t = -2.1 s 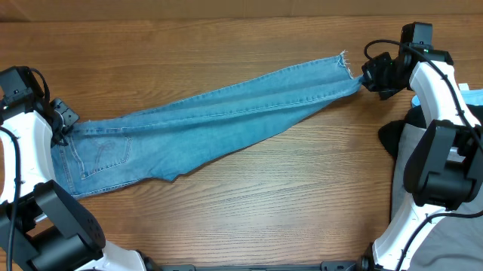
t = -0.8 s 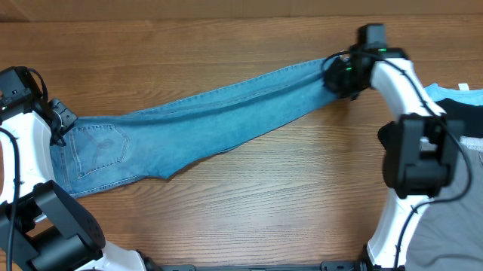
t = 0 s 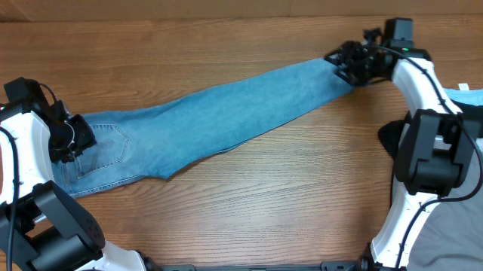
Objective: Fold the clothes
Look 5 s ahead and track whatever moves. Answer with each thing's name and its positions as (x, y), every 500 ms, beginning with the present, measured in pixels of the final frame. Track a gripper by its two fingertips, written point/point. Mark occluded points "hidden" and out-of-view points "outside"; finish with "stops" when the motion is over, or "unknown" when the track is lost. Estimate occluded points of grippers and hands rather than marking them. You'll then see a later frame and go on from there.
blue jeans: (192, 129) (192, 129) (187, 132) (184, 134) (208, 131) (221, 130) (223, 130) stops
robot's left gripper: (82, 152)/(95, 143) (76, 174)/(78, 172) (72, 212)/(75, 207) (62, 189)/(68, 180) (55, 176)/(64, 163) (53, 153)/(67, 135) (89, 140)/(98, 133) (86, 138)/(90, 135) (63, 174)/(84, 155) (99, 174)/(99, 174) (89, 164)/(93, 162)
robot's right gripper: (326, 60)/(336, 73) (339, 82)/(357, 94) (340, 75)/(364, 89) (336, 85)/(339, 86) (386, 87)/(391, 93) (360, 83)/(372, 96) (329, 72)/(343, 79) (324, 77)/(339, 84) (326, 83)/(343, 91) (326, 85)/(343, 93) (321, 97)/(333, 102)

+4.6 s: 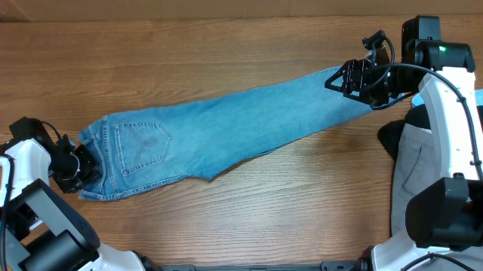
robot's left gripper: (100, 174)/(100, 174) (85, 168)/(93, 161) (71, 185)/(89, 167) (67, 190)/(87, 169) (67, 190)/(87, 168) (72, 187)/(95, 163) (78, 185)/(99, 162) (83, 174)/(103, 152) (81, 159)/(99, 143) (91, 170)/(110, 156) (95, 171)/(111, 158)
robot's right gripper: (326, 86)/(343, 94) (314, 105)/(324, 109) (306, 130)/(310, 132) (309, 133)/(312, 134) (313, 125)/(313, 125) (314, 123)/(314, 123) (323, 114)/(327, 116) (322, 109)/(323, 110) stops

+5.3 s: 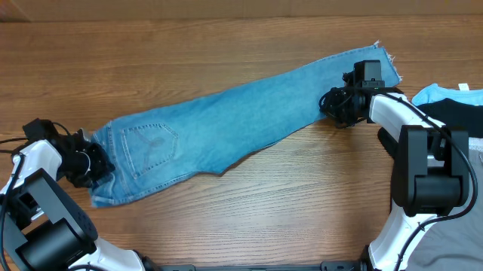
blue jeans: (233, 126) (234, 132) (230, 139) (228, 143) (227, 144) (226, 145) (226, 145) (223, 143) stops
robot's left gripper: (112, 168)/(113, 167) (111, 175)/(111, 174) (106, 193)/(108, 191) (103, 200)/(103, 199) (68, 215)/(80, 202) (79, 211)/(81, 207) (77, 208)/(85, 195) (70, 193)/(70, 193) (49, 179)/(58, 160) (80, 185)/(89, 169) (93, 181)/(93, 181)

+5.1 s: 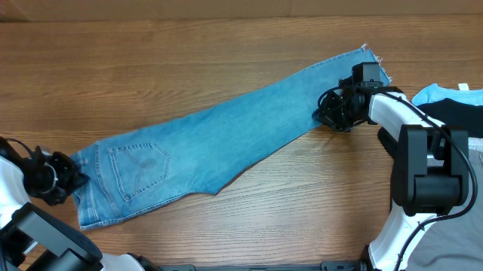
blue jeans: (220, 141) (220, 142) (220, 142) (223, 145) (223, 145) (223, 145) (223, 145) (230, 146) (246, 147) (221, 154) (203, 158)
robot's left gripper: (88, 179)/(88, 179) (66, 203)/(80, 184) (103, 203)/(103, 203) (83, 189)/(85, 186) (112, 164)/(117, 158) (130, 170)/(136, 165) (124, 168)/(131, 163) (123, 170)/(131, 165) (112, 153)/(119, 148) (88, 131)/(100, 125) (88, 131)/(100, 125)
robot's right gripper: (314, 116)/(318, 119) (310, 112)/(319, 119) (310, 113)/(319, 120) (323, 115)/(335, 125) (378, 74)/(399, 92) (375, 78)/(397, 95) (371, 82)/(383, 92) (385, 88)/(385, 88) (366, 76)/(366, 76) (270, 119)/(270, 119) (183, 152)/(183, 152)

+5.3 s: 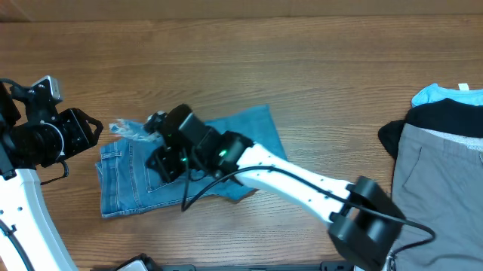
blue jeans: (192, 161) (195, 164) (195, 164) (198, 160) (203, 156) (216, 152) (230, 147) (243, 144) (252, 144) stops
robot's left gripper: (88, 131)/(100, 125) (81, 140)/(107, 125) (98, 175)/(123, 155) (129, 194)/(133, 190) (120, 183)/(129, 174) (119, 200)/(143, 176) (127, 178)/(150, 158) (154, 158)/(165, 147) (160, 163)/(171, 150) (153, 188)/(172, 170) (160, 171)/(179, 155)
robot's right gripper: (148, 164)/(149, 163) (164, 162)/(183, 152) (270, 119)/(295, 120) (272, 154)/(289, 154) (300, 144)/(300, 144) (305, 130)/(319, 136) (302, 121)/(316, 125) (302, 121)/(316, 125) (300, 123)/(303, 124) (308, 142)/(308, 142) (307, 143)/(308, 143)

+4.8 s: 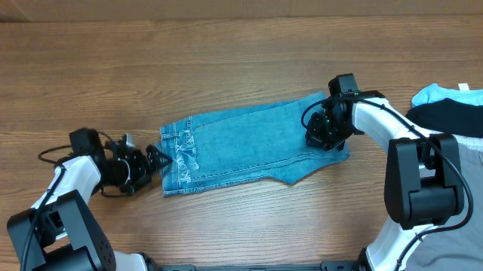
blue jeans: (254, 145) (254, 145) (254, 144) (192, 141) (203, 132) (208, 129) (208, 129) (208, 129) (208, 129) (216, 126) (235, 118)
robot's left gripper: (152, 178)/(172, 159) (168, 169)/(181, 156) (181, 173)/(181, 171) (118, 134)/(119, 133) (167, 105)/(170, 104) (219, 119)/(226, 118) (228, 120)/(243, 118) (197, 110)/(220, 105) (173, 110)/(197, 105) (172, 111)/(196, 107) (169, 110)/(194, 106)
robot's right gripper: (308, 143)/(308, 143) (307, 142)/(307, 142) (307, 141)/(307, 141) (318, 140)/(318, 140) (326, 133)/(326, 134) (326, 134)/(326, 134) (324, 132)/(326, 133) (261, 124)/(276, 123) (222, 137)/(247, 136) (230, 134)/(230, 134) (260, 116)/(260, 116)

